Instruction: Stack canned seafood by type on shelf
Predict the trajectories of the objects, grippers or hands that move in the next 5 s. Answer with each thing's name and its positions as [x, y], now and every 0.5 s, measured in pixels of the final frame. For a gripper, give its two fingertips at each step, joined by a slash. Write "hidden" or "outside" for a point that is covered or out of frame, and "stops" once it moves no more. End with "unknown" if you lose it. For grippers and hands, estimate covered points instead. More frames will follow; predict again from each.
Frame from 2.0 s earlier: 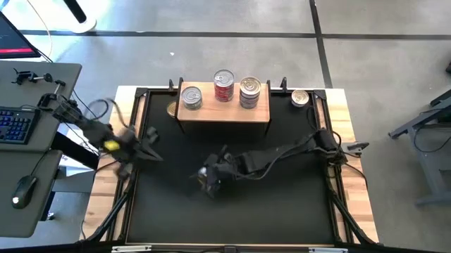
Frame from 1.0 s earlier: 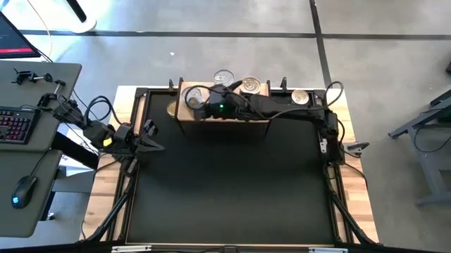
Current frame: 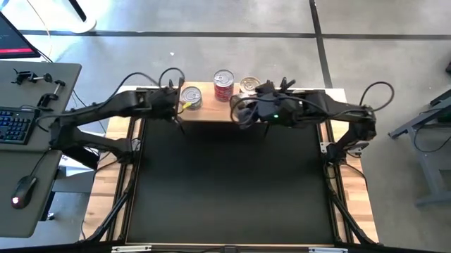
small gold-lidded can: [241, 104] [244, 105] [243, 105] [242, 106] [241, 107] [240, 107] [253, 110] [268, 114] [268, 116] [267, 113] [270, 110]
silver-lidded can: [192, 98] [192, 98] [195, 96] [199, 95] [203, 92] [206, 90] [207, 90] [207, 90] [207, 90] [208, 90] [212, 91]
left gripper: [178, 117]/[178, 118] [184, 105]/[184, 107] [188, 103]/[187, 104] [191, 100]/[191, 102] [194, 98]/[194, 99] [197, 95]/[197, 97] [194, 96]/[194, 97] [191, 96]/[191, 97] [194, 94]/[194, 95] [199, 92]/[199, 94] [202, 94]/[202, 95]
right gripper: [242, 113]/[240, 96] [244, 114]/[243, 96] [244, 115]/[242, 97] [244, 115]/[241, 98] [243, 116]/[240, 98] [242, 116]/[239, 99] [255, 119]/[252, 102] [270, 123]/[268, 106] [270, 124]/[268, 107] [270, 121]/[267, 104] [273, 119]/[270, 102]

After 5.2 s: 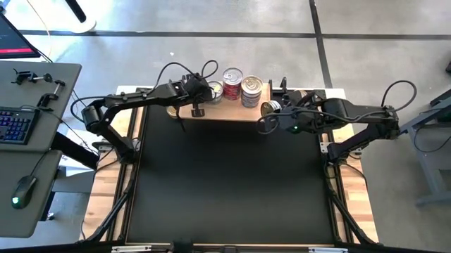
small gold-lidded can: [271, 109] [266, 111] [216, 123] [201, 111] [195, 107] stops
left gripper: [204, 94]/[204, 96] [199, 93]/[199, 95] [186, 103]/[186, 105] [162, 104]/[162, 106] [152, 106]/[152, 107] stops
right gripper: [274, 117]/[271, 101] [269, 119]/[266, 103] [219, 130]/[218, 120] [202, 120]/[204, 106] [193, 116]/[198, 101] [192, 114]/[198, 100] [192, 113]/[198, 98] [192, 113]/[198, 98] [192, 113]/[197, 98] [193, 114]/[199, 98] [195, 116]/[199, 97]

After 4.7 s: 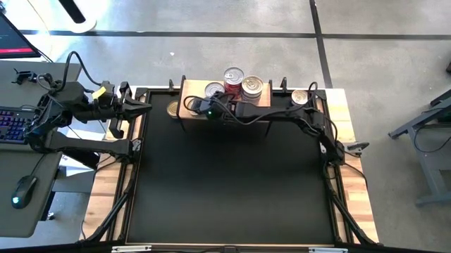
left gripper: [151, 106]/[151, 108] [152, 104]/[152, 105] [152, 103]/[152, 104] [154, 101]/[154, 103] [159, 101]/[159, 103] [161, 102]/[161, 103] [162, 102]/[162, 103] [161, 104]/[161, 105] [162, 109]/[162, 111] [167, 110]/[167, 111] [174, 107]/[173, 108]
right gripper: [194, 115]/[199, 98] [195, 117]/[199, 96] [194, 124]/[202, 99] [197, 126]/[204, 104] [193, 123]/[202, 105] [193, 117]/[203, 102] [190, 114]/[202, 99] [205, 126]/[214, 107] [226, 138]/[232, 120] [253, 146]/[258, 128] [275, 147]/[280, 130]

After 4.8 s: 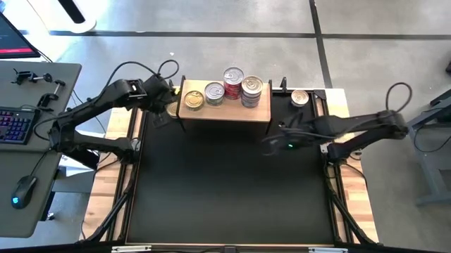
small gold-lidded can: [194, 100] [194, 100] [197, 100] [204, 100] [210, 100] stops
small gold-lidded can: [175, 110] hidden hidden hidden [175, 110] [175, 110] [175, 111] [174, 114] [173, 124] [173, 137] [174, 141]
silver-lidded can: [215, 93] [215, 93] [218, 93] [224, 93] [230, 93] stops
stack of red cans: [233, 84] [233, 84] [236, 83] [243, 83] [249, 82] stops
stack of grey striped cans: [252, 92] [252, 92] [255, 91] [262, 90] [267, 90] stops
small wooden shelf: [225, 102] [225, 102] [228, 102] [235, 102] [240, 102] stops
left gripper: [172, 108]/[171, 109] [176, 106]/[176, 107] [182, 105]/[181, 106] [189, 104]/[188, 106] [189, 103]/[188, 104] [183, 102]/[176, 104] [181, 106]/[167, 109] [182, 111]/[166, 115] [181, 122]/[166, 128] [180, 132]/[167, 141] [181, 136]/[167, 145]
right gripper: [271, 149]/[276, 130] [280, 143]/[287, 130] [285, 140]/[293, 129] [285, 140]/[293, 129] [284, 140]/[293, 129] [284, 139]/[293, 129] [283, 137]/[292, 129] [282, 135]/[292, 129] [281, 134]/[291, 129] [279, 135]/[290, 129] [273, 135]/[285, 128]

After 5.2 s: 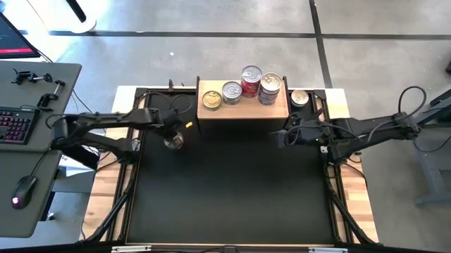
small gold-lidded can: [174, 141] [178, 147] [206, 184] [222, 183] [222, 181] [222, 181] [223, 180] [220, 179] [218, 178] [214, 177] [208, 174]
left gripper: [181, 136]/[167, 144] [184, 141]/[171, 152] [211, 177]/[199, 190] [224, 177]/[212, 190] [207, 185]/[193, 197] [217, 174]/[222, 193] [218, 172]/[222, 190] [216, 171]/[220, 189] [214, 171]/[217, 188] [210, 170]/[213, 187] [199, 169]/[201, 187]
right gripper: [269, 134]/[282, 128] [264, 138]/[277, 132] [271, 145]/[283, 138] [260, 165]/[268, 154] [233, 184]/[236, 174] [225, 193]/[221, 173] [223, 190]/[221, 171] [221, 189]/[218, 170] [218, 188]/[216, 169] [215, 187]/[213, 168] [208, 183]/[209, 165]

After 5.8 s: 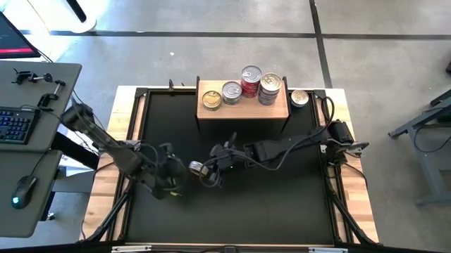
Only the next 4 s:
small gold-lidded can: [199, 169] [200, 169] [202, 170] [202, 170] [201, 170] [199, 170] [206, 126] [210, 111] [214, 96]
left gripper: [183, 167]/[180, 188] [194, 161]/[190, 179] [194, 158]/[191, 175] [179, 152]/[176, 169] [173, 154]/[168, 170] [174, 155]/[171, 162] [168, 140]/[168, 141] [177, 128]/[177, 129] [186, 115]/[186, 117]
right gripper: [197, 177]/[203, 161] [198, 178]/[204, 161] [200, 179]/[206, 163] [200, 179]/[205, 163] [198, 179]/[205, 162] [197, 178]/[203, 162] [202, 134]/[206, 118] [208, 120]/[212, 103] [214, 105]/[218, 89]

